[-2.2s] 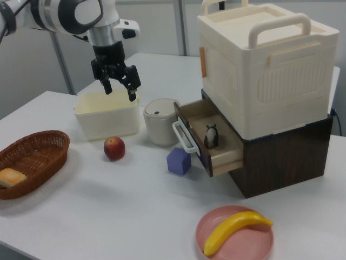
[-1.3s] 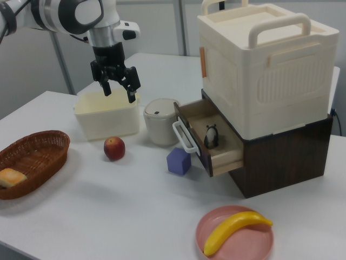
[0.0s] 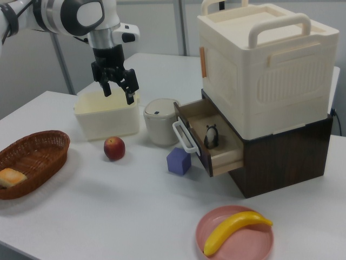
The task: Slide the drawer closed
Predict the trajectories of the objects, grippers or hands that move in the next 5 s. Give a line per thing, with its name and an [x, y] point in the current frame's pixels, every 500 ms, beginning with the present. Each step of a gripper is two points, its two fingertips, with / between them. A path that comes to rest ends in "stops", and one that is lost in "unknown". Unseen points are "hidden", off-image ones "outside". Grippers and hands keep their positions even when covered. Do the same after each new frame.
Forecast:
dark wooden drawer with white handle: [215, 135] [215, 135] [215, 135] [215, 135] [215, 135] [215, 135] [217, 135] [219, 134] [222, 133] [227, 132] [232, 130]
black and white toy animal: [211, 136] [211, 136] [211, 136] [211, 136] [211, 136] [211, 136] [213, 136] [214, 136] [218, 135] [223, 133] [228, 132]
gripper: [130, 103]/[109, 96] [125, 107]/[117, 104] [120, 112]/[120, 112] [139, 132]/[139, 132] [163, 136]/[162, 136] [169, 136]/[169, 136] [173, 136]/[173, 136] [176, 133]/[176, 133] [180, 132]/[180, 132] [185, 134]/[185, 134] [193, 132]/[193, 132]

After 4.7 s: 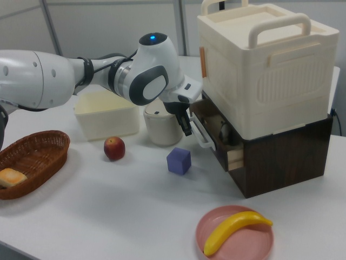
dark wooden drawer with white handle: [230, 131] [234, 130] [238, 129] [241, 128] [243, 127] [245, 127] stops
black and white toy animal: [225, 133] [229, 132] [232, 131] hidden hidden hidden hidden hidden hidden hidden hidden
gripper: [189, 134]/[188, 134] [195, 131]/[195, 131] [197, 133]/[197, 133] [200, 132]/[200, 132] [204, 132]/[204, 132] [206, 131]/[206, 130] [201, 129]/[201, 129] [166, 129]/[166, 129] [135, 109]/[135, 109] [118, 100]/[104, 96] [122, 100]/[99, 97]

